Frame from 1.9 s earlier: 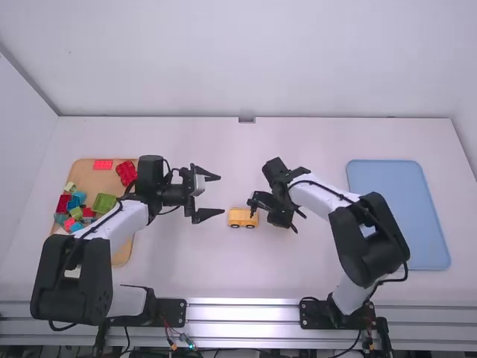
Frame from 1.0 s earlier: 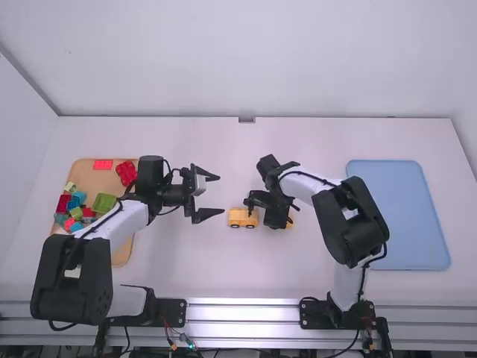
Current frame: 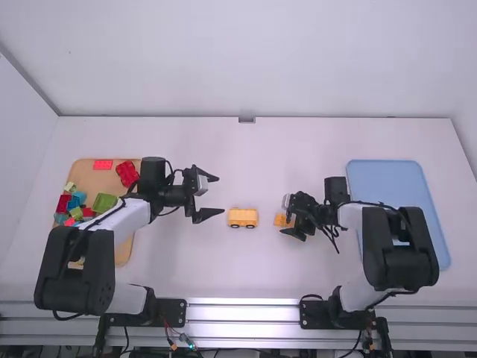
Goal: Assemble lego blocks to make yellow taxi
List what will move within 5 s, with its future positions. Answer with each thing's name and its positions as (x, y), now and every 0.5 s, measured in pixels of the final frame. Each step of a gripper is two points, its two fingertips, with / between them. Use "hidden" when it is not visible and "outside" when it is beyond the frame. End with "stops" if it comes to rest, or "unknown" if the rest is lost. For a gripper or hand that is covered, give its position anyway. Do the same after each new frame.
yellow roof block: (284, 221) (284, 221) (284, 221) (284, 221) (282, 220) (277, 214) (260, 212) (254, 213) (252, 214) (248, 216) (248, 215)
robot's left gripper: (219, 180)/(224, 210) (223, 182)/(227, 212) (224, 182)/(227, 213) (225, 183)/(228, 214) (225, 185)/(228, 216) (237, 204)/(236, 233) (247, 204)/(246, 232) (245, 210)/(245, 231) (244, 209)/(244, 231) (244, 213)/(244, 230) (246, 213)/(244, 230)
robot's right gripper: (281, 230)/(286, 203) (279, 231)/(283, 207) (284, 229)/(288, 213) (282, 229)/(285, 212) (282, 225)/(283, 218) (276, 216)/(278, 209) (258, 216)/(258, 208) (254, 217)/(254, 210) (251, 219)/(251, 212) (249, 220)/(249, 212) (247, 222)/(246, 214)

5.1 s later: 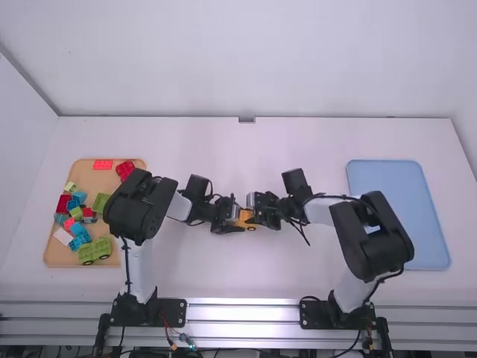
robot's left gripper: (246, 213)/(244, 229) (246, 215)/(244, 232) (246, 215)/(244, 232) (245, 213)/(244, 229) (244, 211)/(243, 228) (245, 211)/(244, 228) (245, 211)/(245, 227) (244, 203)/(245, 230) (224, 182)/(232, 211) (195, 169)/(214, 195) (194, 168)/(214, 194)
robot's right gripper: (246, 220)/(246, 212) (246, 221)/(245, 213) (244, 221)/(244, 214) (243, 220)/(243, 213) (242, 219)/(242, 211) (241, 222)/(241, 212) (242, 222)/(242, 200) (256, 227)/(259, 200) (246, 232)/(250, 203) (235, 228)/(237, 202) (236, 224)/(238, 209)

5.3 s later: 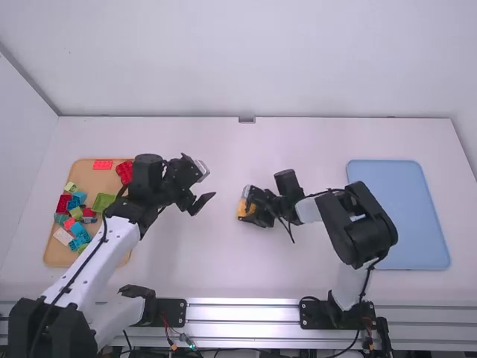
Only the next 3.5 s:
yellow wheeled car base: (253, 211) (313, 215) (373, 219) (385, 220) hidden hidden hidden (384, 219)
yellow roof block: (253, 207) (315, 212) (377, 217) hidden hidden hidden hidden (391, 216)
robot's left gripper: (194, 167)/(214, 193) (195, 159)/(215, 185) (186, 151)/(212, 173) (167, 152)/(198, 166) (143, 154)/(178, 166) (132, 179)/(156, 181) (146, 201)/(156, 202) (152, 204)/(154, 204)
robot's right gripper: (243, 217)/(247, 203) (333, 179)/(348, 172) (375, 202)/(398, 208) (361, 182)/(393, 187) (328, 166)/(363, 160) (335, 180)/(359, 179) (335, 205)/(345, 206) (341, 205)/(343, 205)

